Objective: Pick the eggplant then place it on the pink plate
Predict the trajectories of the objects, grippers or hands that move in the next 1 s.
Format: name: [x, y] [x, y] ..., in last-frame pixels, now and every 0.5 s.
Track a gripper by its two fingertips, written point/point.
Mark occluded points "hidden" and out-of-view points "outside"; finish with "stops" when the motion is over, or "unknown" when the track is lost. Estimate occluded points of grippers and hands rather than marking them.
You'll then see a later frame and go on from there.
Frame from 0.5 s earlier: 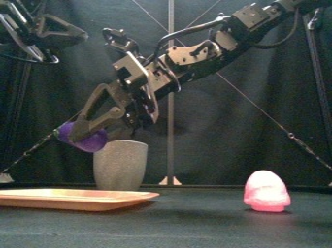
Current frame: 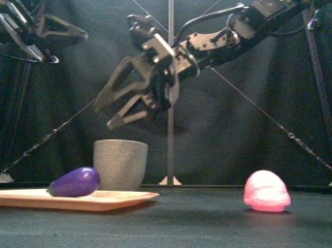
right gripper: [95, 111]/[109, 127] [200, 27]/[196, 51] [260, 4]/[245, 32]

